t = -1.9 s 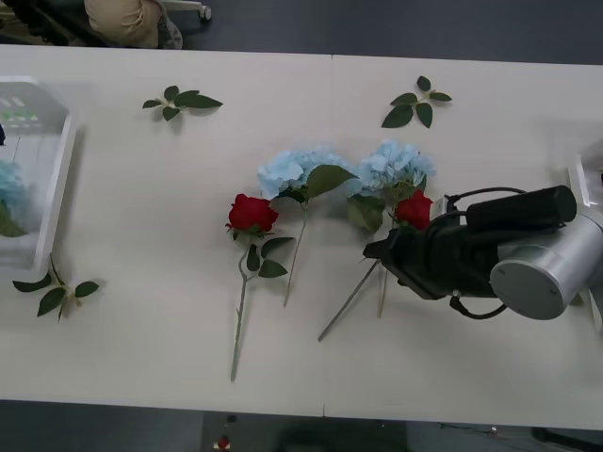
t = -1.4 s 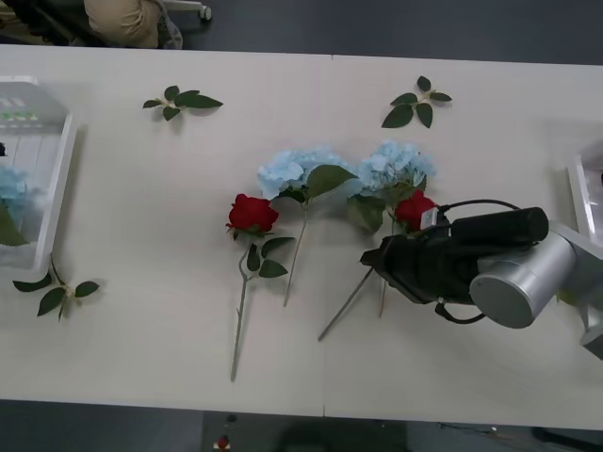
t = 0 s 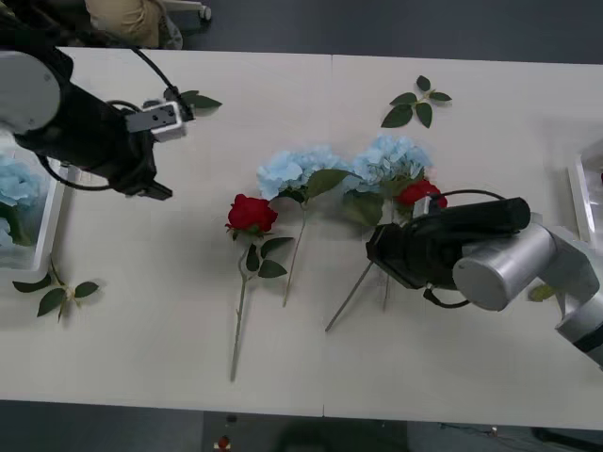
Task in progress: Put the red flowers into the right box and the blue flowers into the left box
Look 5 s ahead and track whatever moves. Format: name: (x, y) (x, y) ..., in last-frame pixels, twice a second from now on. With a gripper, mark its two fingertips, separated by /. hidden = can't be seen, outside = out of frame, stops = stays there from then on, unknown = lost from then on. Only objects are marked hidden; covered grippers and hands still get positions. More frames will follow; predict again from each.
red rose: (395, 241) (506, 227) (595, 216) hidden hidden hidden hidden hidden hidden hidden hidden
red rose with leaves: (252, 269) (252, 269) (252, 269) (252, 269) (251, 269) (243, 266) (229, 224) (324, 140) (391, 97) (393, 99) (394, 102)
robot's left gripper: (158, 186)/(149, 136) (230, 269)/(201, 237) (231, 321)/(203, 284) (253, 316)/(221, 282) (257, 310)/(229, 276) (242, 290)/(241, 288) (182, 247)/(182, 247) (314, 189)/(313, 189) (379, 160)/(378, 160) stops
robot's right gripper: (369, 258)/(369, 258) (470, 228)/(470, 228) outside outside outside outside (571, 216)/outside (520, 214)/(563, 210) (448, 217)/(479, 205) (379, 236)/(406, 213) (342, 236)/(365, 205)

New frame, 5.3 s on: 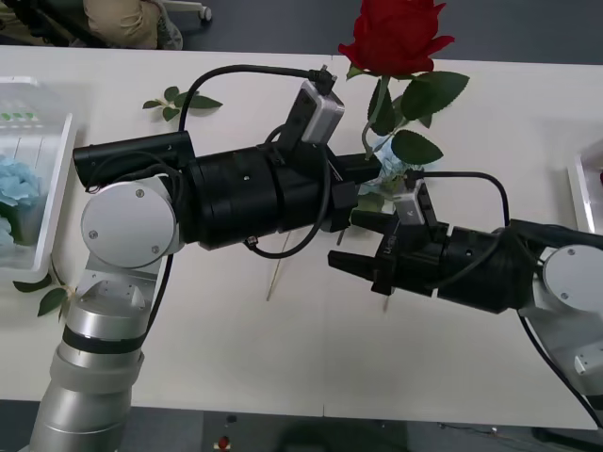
red rose with leaves: (394, 102) (389, 97) (387, 97) (402, 98) (495, 125) (601, 151) hidden hidden hidden hidden hidden
blue hydrangea: (301, 203) (301, 203) (301, 203) (301, 203) (301, 203) (301, 203) (301, 203) (304, 204) (314, 205) (300, 196) hidden
blue hydrangea: (388, 202) (388, 202) (388, 202) (388, 202) (388, 202) (388, 202) (388, 202) (389, 203) (393, 204) (412, 211) (412, 211)
robot's left gripper: (377, 164)/(376, 163) (373, 160)/(372, 159) (369, 157)/(369, 157) (378, 170)/(351, 140) (398, 189)/(357, 139) (312, 225)/(279, 188) (273, 278)/(241, 249) (300, 270)/(269, 237) (295, 254)/(285, 242) (269, 238)/(269, 238) outside
robot's right gripper: (329, 252)/(349, 217) (306, 231)/(319, 214) (308, 219)/(309, 218) (322, 219)/(323, 219) (419, 237)/(420, 236) outside outside outside outside (505, 244)/(545, 253) (412, 203)/(449, 210)

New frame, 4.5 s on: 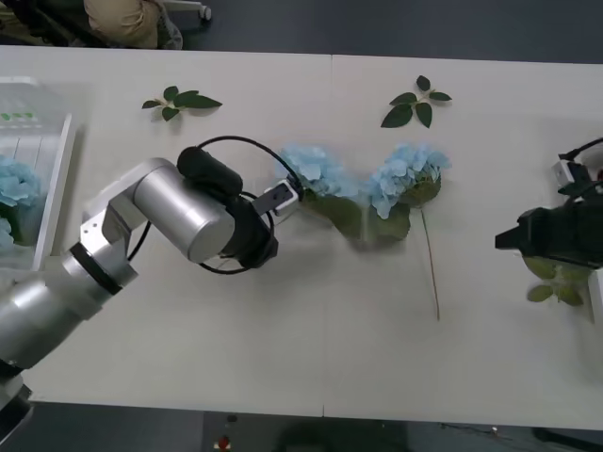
blue hydrangea: (300, 196) hidden hidden (3, 151) (4, 173) stops
blue hydrangea: (412, 211) (412, 211) (412, 211) (413, 210) (426, 195) (455, 147) (411, 128) (334, 142) (331, 134) (311, 145) (290, 155)
robot's left gripper: (269, 238)/(269, 238) outside outside outside outside (170, 151)/(147, 114) (304, 241)/(284, 198) (294, 252)/(281, 206) (235, 277)/(228, 233) (315, 251)/(296, 219) (366, 222)/(346, 202)
robot's right gripper: (505, 244)/(545, 253) (412, 203)/(449, 210) (401, 210)/(436, 214) (416, 223)/(434, 223) (431, 215)/(431, 215) (472, 165)/(472, 165) (407, 153)/(407, 153) (341, 163)/(341, 162) (339, 158)/(339, 158) (323, 174)/(323, 173) (292, 185)/(293, 184)

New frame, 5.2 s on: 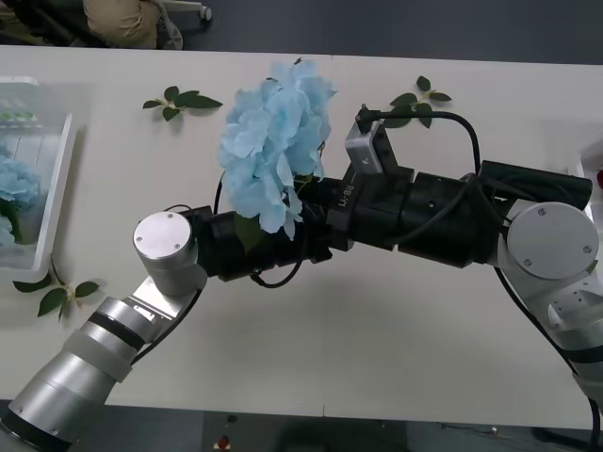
blue hydrangea: (282, 157) (269, 157) (196, 163) (34, 188) hidden hidden hidden (9, 196) stops
robot's left gripper: (360, 217)/(350, 207) (353, 212)/(352, 212) (325, 217)/(325, 217) (90, 220)/(90, 220) outside outside outside outside outside (171, 201)/(151, 172) (281, 293)/(265, 250)
robot's right gripper: (294, 182)/(295, 182) (289, 189)/(299, 174) (286, 196)/(319, 146) (348, 213)/(370, 156) (380, 269)/(384, 214) (375, 277)/(372, 222) (348, 287)/(346, 232) (332, 287)/(333, 232) stops

